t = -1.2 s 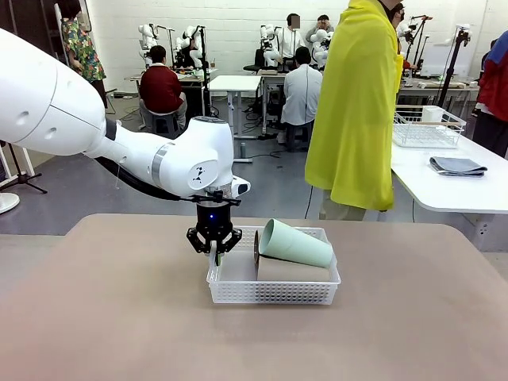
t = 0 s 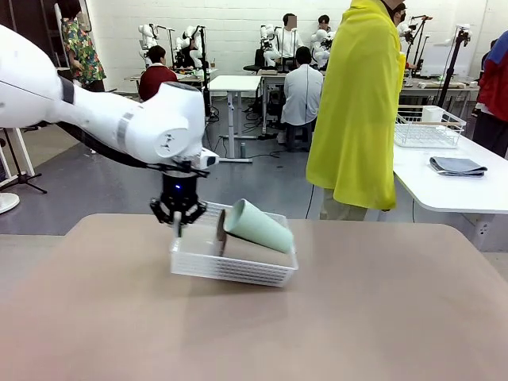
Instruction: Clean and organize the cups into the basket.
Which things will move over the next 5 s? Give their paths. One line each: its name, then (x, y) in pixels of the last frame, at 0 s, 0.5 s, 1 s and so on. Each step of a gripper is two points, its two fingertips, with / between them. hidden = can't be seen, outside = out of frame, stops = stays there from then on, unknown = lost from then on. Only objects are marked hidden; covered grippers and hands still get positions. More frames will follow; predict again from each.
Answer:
white plastic basket: (234, 247) (189, 245) (142, 248) (116, 250) (90, 248) (88, 250) (89, 249) (91, 251) (92, 255) stops
mint green cup: (257, 227) (214, 225) (174, 226) (148, 228) (125, 226) (122, 229) (122, 229) (119, 231) (116, 233) stops
beige cup: (254, 259) (210, 256) (164, 257) (136, 260) (112, 258) (110, 260) (108, 260) (107, 262) stops
brown cup: (250, 233) (210, 233) hidden hidden hidden hidden hidden hidden hidden hidden hidden
robot's left gripper: (176, 234)/(174, 233) (132, 234)/(130, 233) (94, 239)/(91, 239) (68, 239)/(66, 239) (42, 236)/(40, 236) (39, 239)/(37, 239) (43, 237)/(40, 236) (58, 237)/(33, 232) (57, 237)/(29, 232) (62, 228)/(26, 223) (27, 168)/outside

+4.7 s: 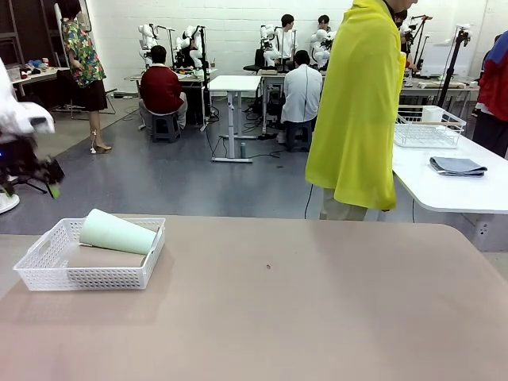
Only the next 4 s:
robot's left gripper: (56, 200)/(17, 199) (16, 182)/outside (12, 213)/outside (12, 195)/outside outside outside outside stops

